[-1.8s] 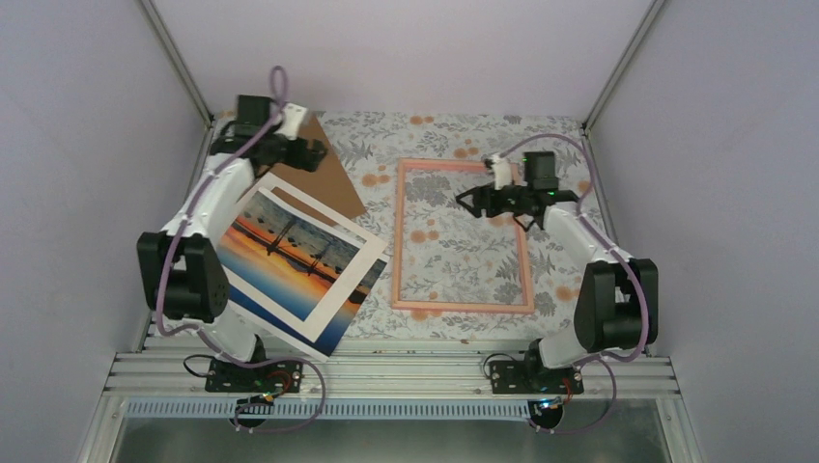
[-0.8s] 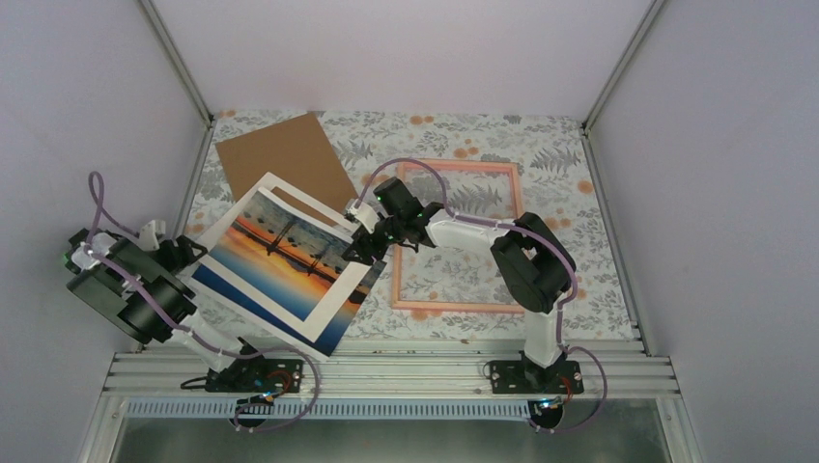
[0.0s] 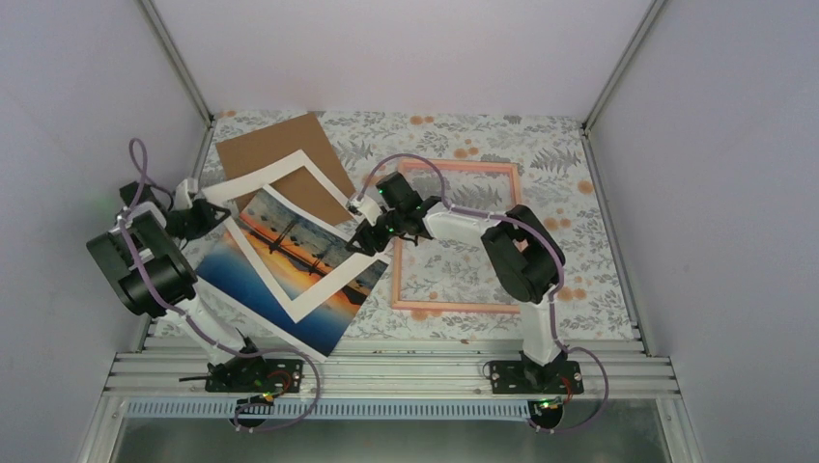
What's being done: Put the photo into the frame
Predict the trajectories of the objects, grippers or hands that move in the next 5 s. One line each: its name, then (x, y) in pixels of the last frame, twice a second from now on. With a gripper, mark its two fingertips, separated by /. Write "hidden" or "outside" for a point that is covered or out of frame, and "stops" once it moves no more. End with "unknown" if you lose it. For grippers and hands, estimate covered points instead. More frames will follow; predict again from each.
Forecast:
white mat border: (294, 231) (315, 145) (400, 118) (463, 165) (460, 218) (461, 225) stops
robot's left gripper: (227, 214)/(229, 212) (258, 107)/(259, 108) (367, 83)/(367, 84) (430, 125)/(430, 125) (415, 167)/(415, 167) (414, 177)/(414, 177) (419, 181)/(419, 181) (421, 183)/(421, 183) (430, 184)/(430, 184) stops
robot's right gripper: (348, 247)/(359, 231) (390, 180)/(408, 167) (497, 154)/(524, 150) (585, 168)/(620, 176) (584, 180)/(617, 191) (582, 183)/(614, 194) stops

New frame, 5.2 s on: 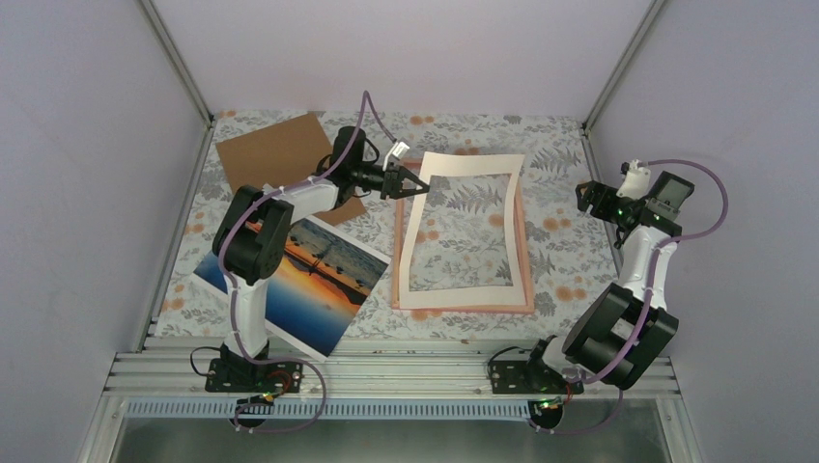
robot's left gripper: (429, 189)/(429, 189) (434, 181)/(434, 181) (435, 182)/(435, 183) (436, 177)/(436, 178) (432, 187)/(433, 188) (417, 181)/(431, 198) (397, 174)/(419, 198) (339, 148)/(366, 171) (218, 178)/(247, 192) (227, 218)/(245, 228) (242, 227)/(250, 232)
robot's right gripper: (579, 188)/(610, 198) (577, 191)/(608, 202) (577, 191)/(608, 202) (576, 192)/(607, 203) (575, 193)/(607, 204) (576, 193)/(607, 203) (574, 193)/(606, 204) (556, 191)/(588, 198) (534, 193)/(565, 196) stops

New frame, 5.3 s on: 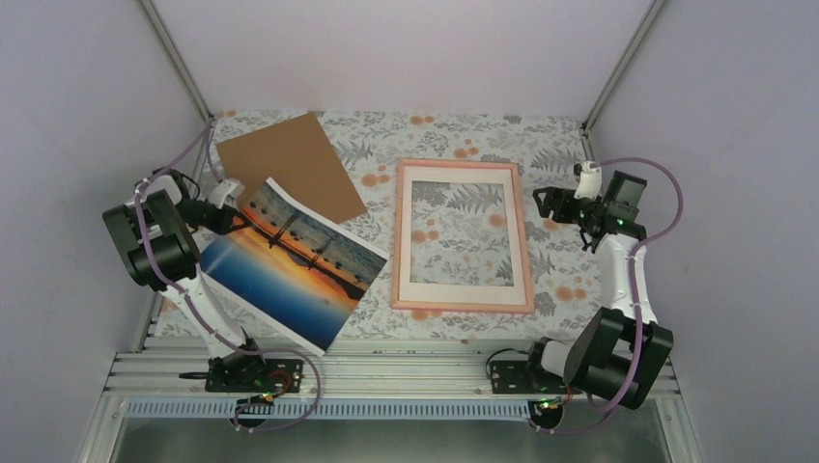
sunset photo: (292, 265) (331, 168) (407, 66) hidden (461, 205) (461, 209) (461, 210) (463, 221) (462, 234) stops
robot's left gripper: (247, 223)/(248, 223) (250, 77)/(250, 77) (425, 139)/(425, 139) (458, 214)/(458, 215) (470, 246)/(470, 246) (476, 251)/(476, 252) (475, 247)/(476, 253) (470, 242)/(472, 281) (434, 226)/(445, 261) (302, 171)/(334, 181) (226, 188)/(256, 180)
robot's right gripper: (534, 192)/(563, 195) (536, 192)/(564, 195) (549, 192)/(580, 198) (562, 197)/(592, 206) (562, 199)/(592, 209) (562, 200)/(592, 209) (562, 201)/(593, 209) (559, 205)/(590, 212) (543, 223)/(568, 229) (522, 227)/(542, 235) (438, 155)/(459, 150)

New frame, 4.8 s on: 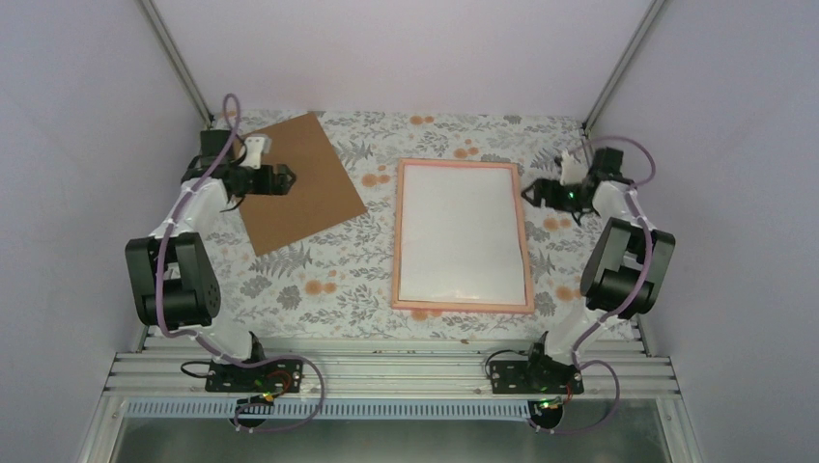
brown backing board: (288, 180) (288, 180) (288, 180) (292, 181) (305, 181) (330, 184) (348, 193) (351, 192) (355, 184) (361, 152) (376, 69)
robot's left gripper: (262, 176)/(295, 177) (221, 200)/(249, 189) (228, 213)/(253, 200) (241, 216)/(261, 206) (250, 220)/(268, 214) (283, 224)/(300, 222) (296, 222)/(311, 219) (298, 221)/(313, 217) (305, 218)/(319, 216) (292, 199)/(314, 198) (210, 81)/(244, 83)
robot's right gripper: (521, 194)/(545, 198) (388, 164)/(410, 158) (340, 188)/(366, 185) (335, 195)/(358, 196) (345, 192)/(365, 201) (377, 183)/(394, 191) (403, 204)/(422, 210) (402, 205)/(418, 211) (393, 195)/(399, 201) (398, 184)/(399, 185) (426, 126)/(428, 125)

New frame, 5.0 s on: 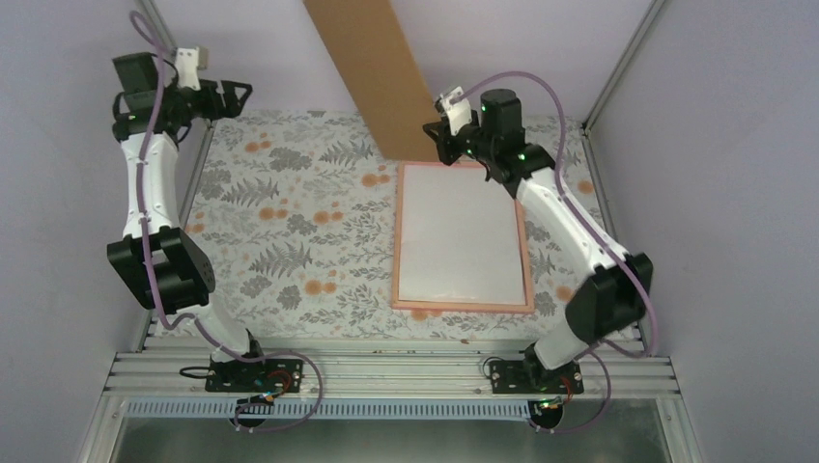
sunset photo: (462, 234) (462, 234) (462, 234) (462, 234) (462, 234) (462, 234) (462, 234) (462, 234) (430, 232) (409, 231) (403, 230)
brown backing board: (374, 61) (401, 169) (393, 238) (388, 281) (390, 274) (379, 234) (361, 173) (348, 161) (346, 174) (369, 200) (389, 216)
pink wooden picture frame: (462, 235) (462, 235) (462, 235) (462, 235) (462, 235) (462, 235) (462, 235) (462, 235) (430, 233) (409, 232) (403, 231)
robot's left gripper: (216, 85)/(250, 89) (186, 53)/(220, 60) (343, 159)/(346, 160) (341, 195)/(341, 194) (357, 224)/(356, 224) (347, 184)/(346, 184) (316, 118)/(316, 118) (298, 127)/(298, 127) (296, 143)/(296, 143) (315, 172)/(315, 172) (338, 184)/(338, 183)
robot's right gripper: (424, 128)/(425, 127) (473, 182)/(474, 181) (472, 246)/(472, 246) (468, 265)/(468, 265) (468, 265)/(468, 265) (484, 259)/(492, 231) (495, 245)/(524, 213) (521, 230)/(549, 234) (501, 228)/(517, 241) (461, 224)/(470, 240) (469, 224)/(477, 234)

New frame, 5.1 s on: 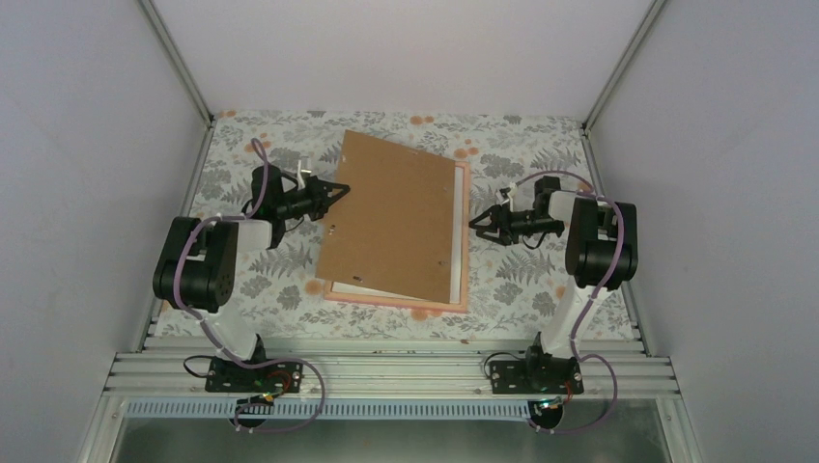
brown backing board: (392, 217) (397, 217) (402, 219) (406, 224) (407, 227) stops
robot's left gripper: (349, 189)/(349, 188) (356, 188)/(356, 187) (364, 191)/(364, 191) (364, 203)/(376, 196) (359, 197)/(392, 202) (332, 196)/(366, 204) (325, 216)/(355, 229) (336, 234)/(361, 246) (339, 234)/(353, 242) stops
robot's right gripper: (470, 225)/(477, 233) (470, 230)/(476, 238) (469, 232)/(474, 240) (468, 232)/(474, 240) (473, 217)/(481, 225) (470, 199)/(483, 203) (402, 220)/(414, 215) (383, 239)/(395, 235) stops

